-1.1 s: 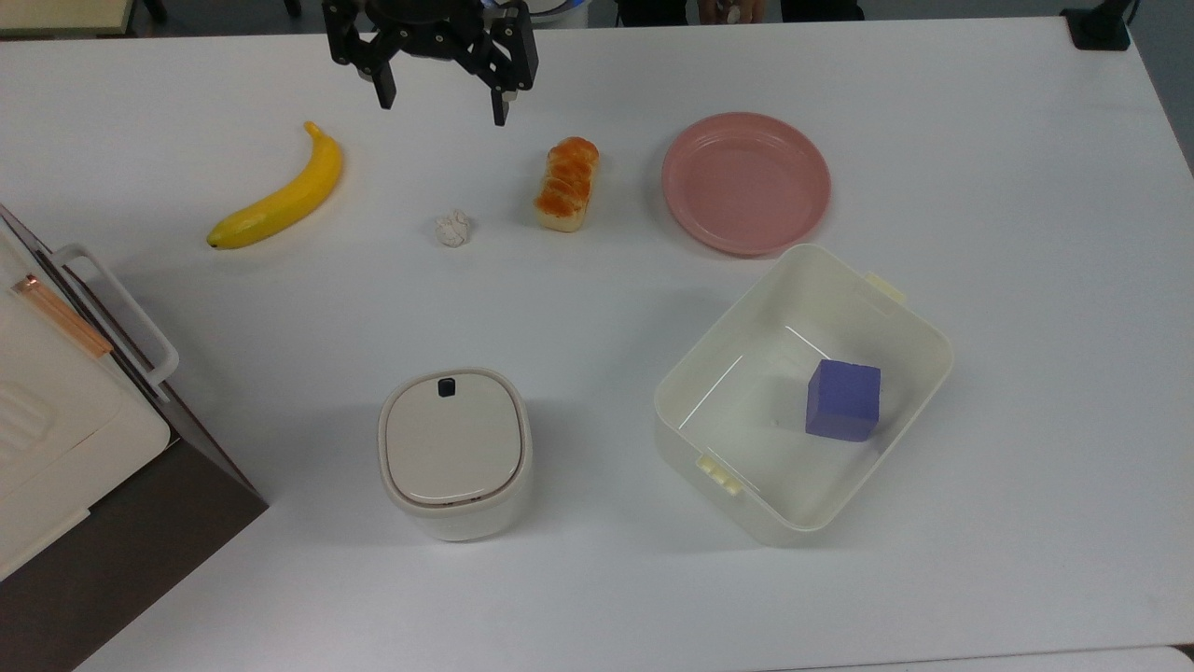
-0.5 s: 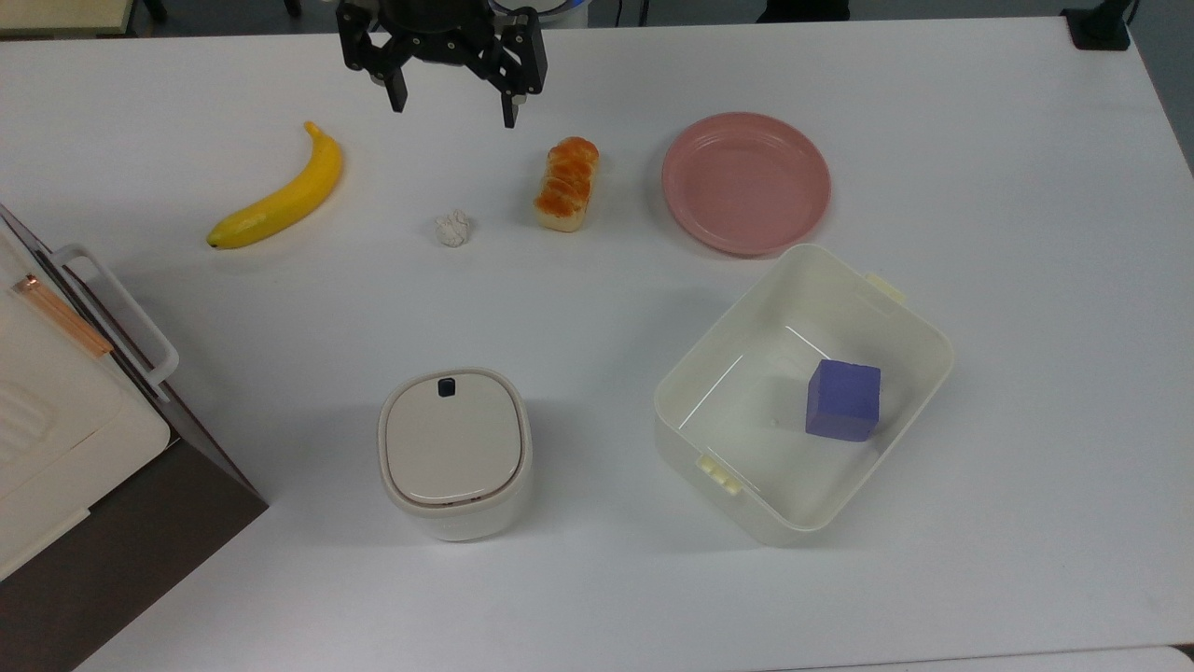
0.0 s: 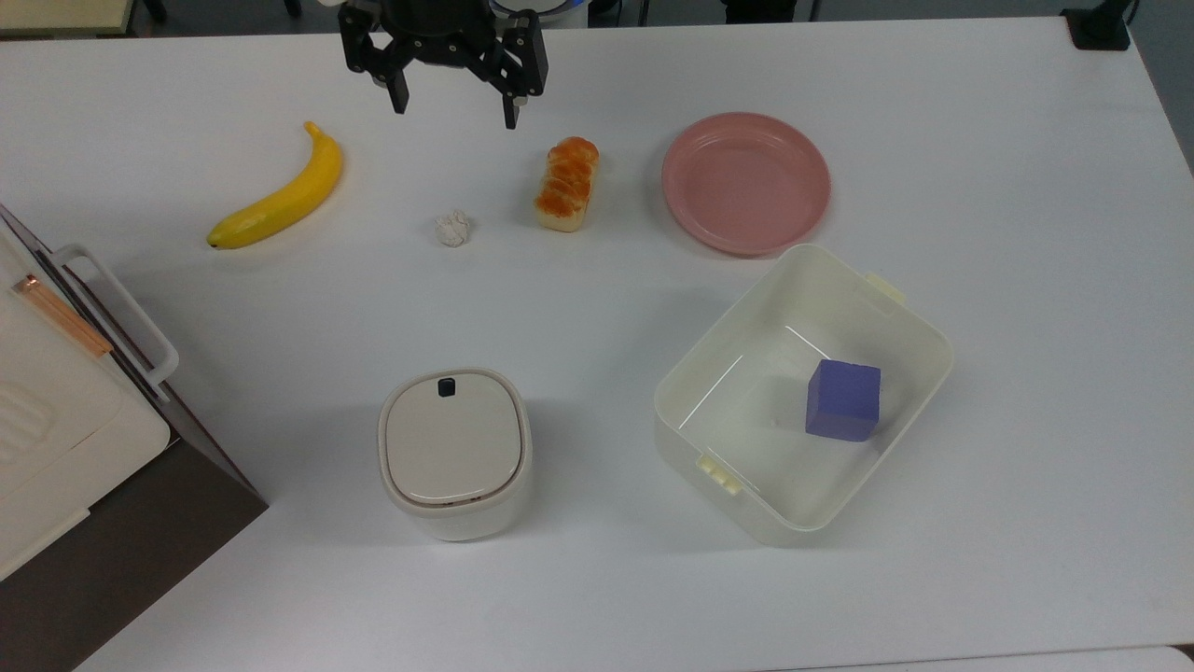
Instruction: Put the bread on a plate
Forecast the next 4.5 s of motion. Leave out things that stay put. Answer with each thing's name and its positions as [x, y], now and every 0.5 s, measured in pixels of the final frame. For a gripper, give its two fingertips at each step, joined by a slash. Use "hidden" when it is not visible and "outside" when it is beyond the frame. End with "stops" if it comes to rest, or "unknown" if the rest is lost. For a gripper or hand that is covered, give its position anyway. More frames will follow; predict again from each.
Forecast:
golden bread roll: [567, 183] [567, 183] [567, 183] [567, 183] [562, 183] [564, 187] [606, 182] [720, 151] [739, 168] [725, 196]
gripper: [406, 108]/[508, 122] [497, 148]/[589, 154] [532, 167]/[611, 179] [519, 179]/[592, 196] [524, 189]/[581, 202] [540, 207]/[552, 210] [578, 199]/[586, 201] [728, 161]/[736, 162] [719, 152]/[743, 154] [677, 147]/[754, 157]

